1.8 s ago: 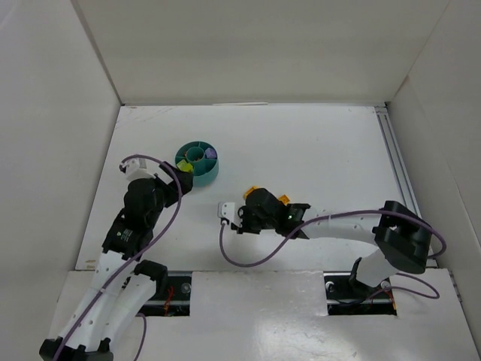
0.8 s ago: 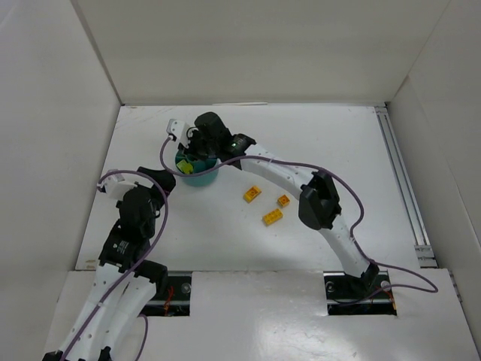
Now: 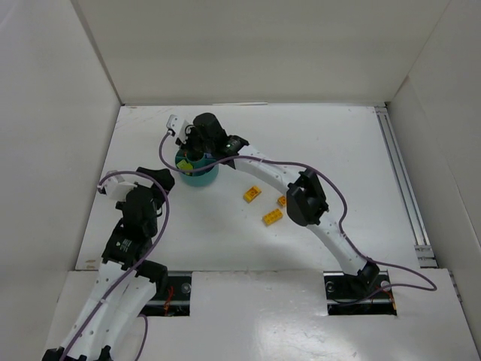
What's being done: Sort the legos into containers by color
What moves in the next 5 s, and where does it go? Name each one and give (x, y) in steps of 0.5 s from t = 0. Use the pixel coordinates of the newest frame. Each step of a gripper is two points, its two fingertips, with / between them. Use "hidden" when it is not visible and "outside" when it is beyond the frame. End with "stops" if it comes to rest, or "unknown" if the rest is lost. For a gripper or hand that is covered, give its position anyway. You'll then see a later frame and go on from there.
medium orange lego brick: (253, 194) (253, 194) (253, 194) hidden hidden hidden hidden (255, 193) (255, 186) (245, 169) hidden
robot's left gripper: (151, 191)/(166, 170) (152, 190)/(167, 169) (158, 188)/(177, 170) (209, 181)/(232, 181) (247, 185)/(268, 198) (249, 186)/(267, 197) (248, 191)/(260, 198) (252, 193)/(258, 196) (252, 192)/(258, 196) (248, 167)/(255, 170) (176, 149)/(183, 146)
robot's right gripper: (184, 146)/(185, 143) (181, 149)/(184, 140) (196, 150)/(207, 126) (289, 166)/(312, 150) (314, 180)/(339, 166) (311, 190)/(333, 174) (314, 189)/(336, 174) stops

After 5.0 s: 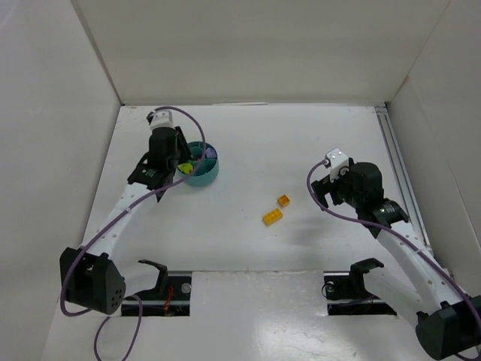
robot's left gripper: (180, 148)/(187, 146) (166, 151)/(173, 148) (167, 151)/(175, 148) (169, 153)/(176, 150) (164, 138)/(172, 135) (161, 150)/(167, 145) (153, 165)/(159, 159) (143, 170)/(149, 164) (133, 178)/(139, 171) (128, 184)/(132, 177) (128, 176)/(133, 168)
robot's right gripper: (314, 193)/(335, 178) (313, 194)/(335, 179) (313, 194)/(335, 179) (313, 195)/(334, 179) (309, 195)/(328, 179) (283, 190)/(298, 170) (217, 174)/(226, 152) (211, 176)/(219, 154) (213, 177)/(220, 155) (215, 178)/(222, 155) (217, 179)/(224, 156)

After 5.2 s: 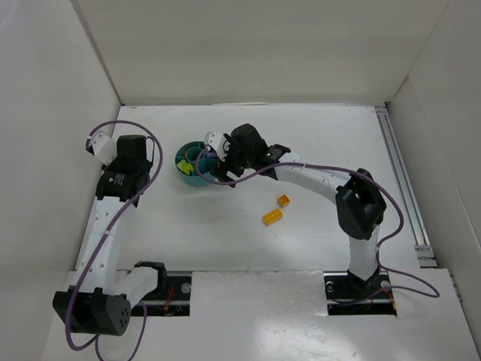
robot's left gripper: (133, 171)/(138, 164) (142, 165)/(148, 159) (173, 168)/(180, 164) (177, 168)/(184, 163) (178, 164)/(186, 160) (179, 163)/(187, 158) (186, 148)/(193, 144) (195, 149)/(202, 146) (194, 150)/(201, 147) (190, 158)/(197, 154) (193, 183)/(201, 179)
robot's right gripper: (219, 180)/(226, 157) (222, 180)/(230, 158) (236, 184)/(245, 162) (240, 186)/(250, 163) (243, 184)/(253, 161) (243, 185)/(254, 162) (248, 186)/(259, 164) (253, 184)/(265, 162) (255, 183)/(267, 161) (259, 184)/(272, 163) (270, 185)/(285, 165)

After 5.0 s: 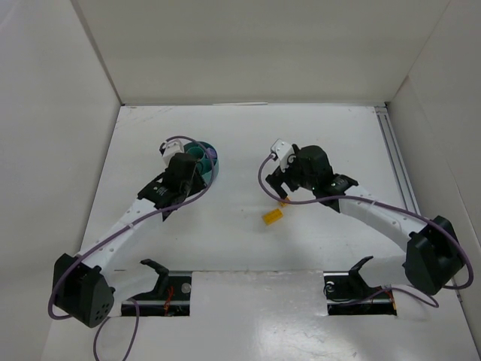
robot's left gripper: (194, 183)/(201, 180) (202, 190)/(209, 188) (225, 180)/(233, 179) (223, 174)/(231, 173) (194, 164)/(201, 161) (199, 162)/(206, 159) (198, 153)/(205, 149) (196, 155)/(203, 151) (193, 157)/(205, 151) (195, 157)/(205, 152) (191, 148)/(199, 143)
robot's right gripper: (271, 184)/(286, 164) (293, 181)/(314, 165) (313, 180)/(338, 167) (321, 180)/(346, 169) (318, 182)/(342, 169) (320, 182)/(344, 168) stops

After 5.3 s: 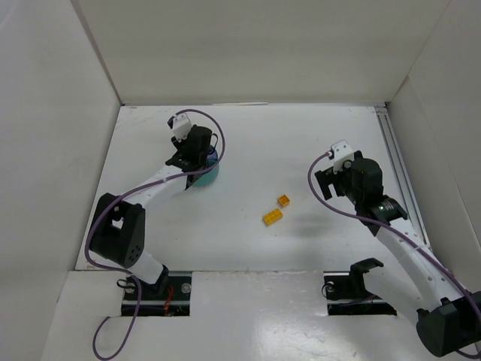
robot's left gripper: (191, 147)/(199, 142) (190, 149)/(194, 146) (187, 141)/(191, 139) (186, 156)/(190, 154) (190, 167)/(194, 165) (186, 169)/(189, 166) (189, 170)/(192, 166) (187, 175)/(201, 159) (216, 164)/(243, 161) (207, 177)/(232, 176) (192, 187)/(216, 179)
robot's right gripper: (323, 180)/(348, 168) (323, 180)/(348, 167) (323, 180)/(348, 167) (322, 181)/(346, 168) (321, 181)/(346, 168) (322, 181)/(346, 168) (322, 181)/(346, 168) (319, 182)/(342, 168) (288, 197)/(306, 180) (275, 203)/(291, 193) (272, 198)/(279, 193)

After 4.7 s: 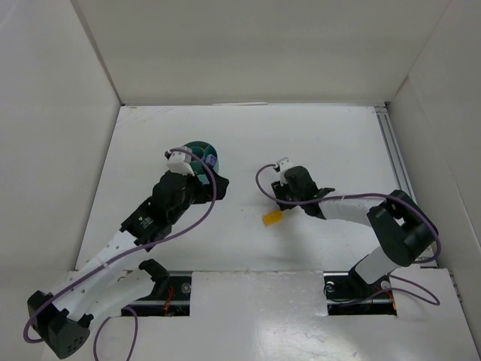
robot's left gripper: (202, 182)/(227, 180) (176, 202)/(198, 185) (165, 210)/(182, 189) (160, 214)/(177, 192) (158, 215)/(175, 193) (158, 211)/(177, 190) (222, 197)/(248, 197) (263, 199)/(281, 213) (269, 209)/(282, 221) (269, 207)/(274, 211) (234, 169)/(242, 168)
robot's right gripper: (277, 200)/(286, 196) (241, 177)/(247, 170) (205, 163)/(211, 156) (195, 164)/(201, 157) (196, 166)/(203, 159) (194, 168)/(207, 157) (270, 155)/(291, 144) (335, 173)/(361, 168) (338, 181)/(363, 175) stops

